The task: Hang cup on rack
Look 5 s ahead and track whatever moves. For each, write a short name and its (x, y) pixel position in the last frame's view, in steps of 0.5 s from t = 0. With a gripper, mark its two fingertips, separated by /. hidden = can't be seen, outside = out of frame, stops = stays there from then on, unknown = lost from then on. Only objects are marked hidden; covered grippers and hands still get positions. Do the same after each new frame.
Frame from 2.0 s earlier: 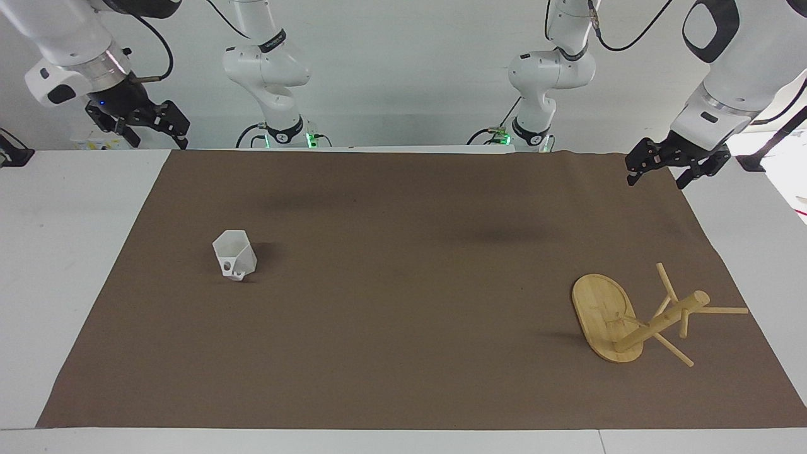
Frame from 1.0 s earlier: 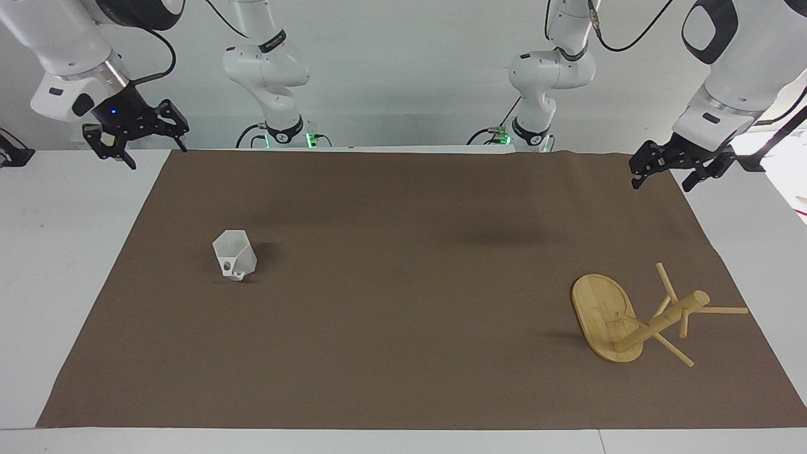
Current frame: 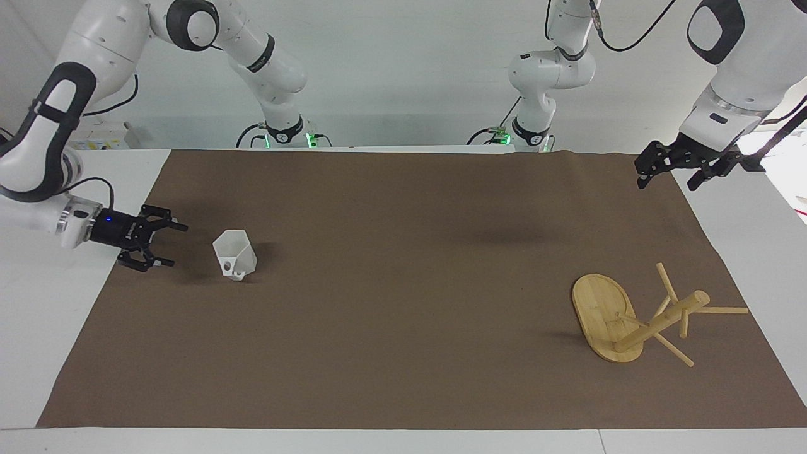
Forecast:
white faceted cup: (235, 255) (235, 255) (235, 255) (235, 255) (235, 254) (238, 253) (265, 252) (362, 252) (423, 242) stops
robot's left gripper: (645, 185)/(692, 185) (645, 185)/(692, 185) (645, 184)/(692, 185) (645, 184)/(692, 185) (645, 184)/(692, 185) (644, 184)/(691, 186) (643, 185)/(690, 185) (584, 205)/(622, 193) (501, 226)/(531, 207) (462, 226)/(490, 207) (437, 237)/(464, 220)
robot's right gripper: (176, 264)/(188, 232) (206, 276)/(216, 247) (221, 273)/(229, 244) (232, 275)/(239, 246) (241, 274)/(247, 245) (253, 269)/(256, 245) (276, 271)/(277, 248) (381, 276)/(381, 249) (435, 262)/(433, 236) stops

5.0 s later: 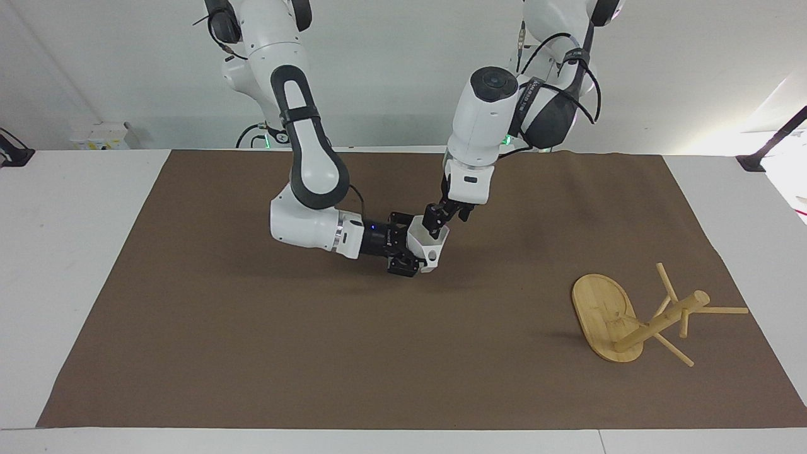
white faceted cup: (426, 241) (426, 241) (426, 243) (440, 254) (492, 284) (532, 284) (559, 290) (581, 301) (600, 312) (613, 323) (620, 331)
robot's left gripper: (436, 237)/(463, 221) (438, 233)/(444, 229) (440, 234)/(441, 233) (446, 239)/(447, 239) (505, 270)/(506, 269) (541, 271)/(541, 271) (564, 274)/(564, 274) (586, 286)/(586, 285) (603, 295)/(603, 295) (611, 299)/(611, 297) (630, 293)/(632, 273)
robot's right gripper: (436, 263)/(434, 237) (436, 263)/(434, 237) (434, 265)/(433, 238) (403, 276)/(404, 241) (303, 278)/(306, 244) (212, 252)/(229, 217) (170, 205)/(204, 175) (148, 151)/(195, 141) (151, 150)/(198, 146) stops

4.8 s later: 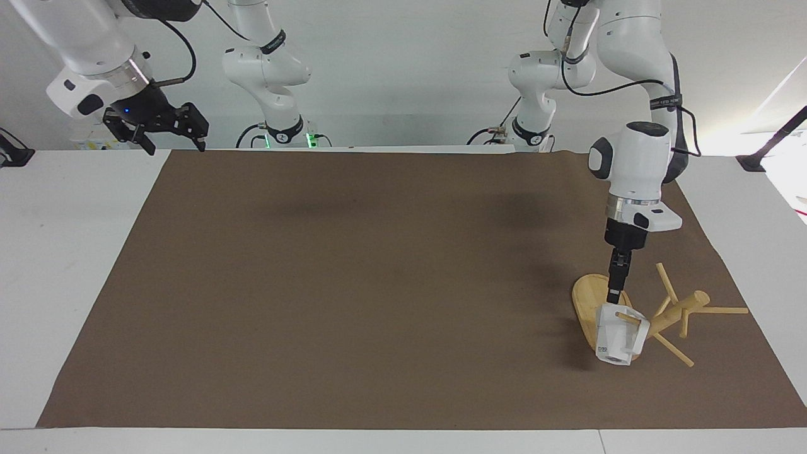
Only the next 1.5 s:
robot's left gripper: (616, 302)/(618, 290) (649, 266)/(652, 244) (656, 209)/(679, 188) (645, 183)/(684, 174)

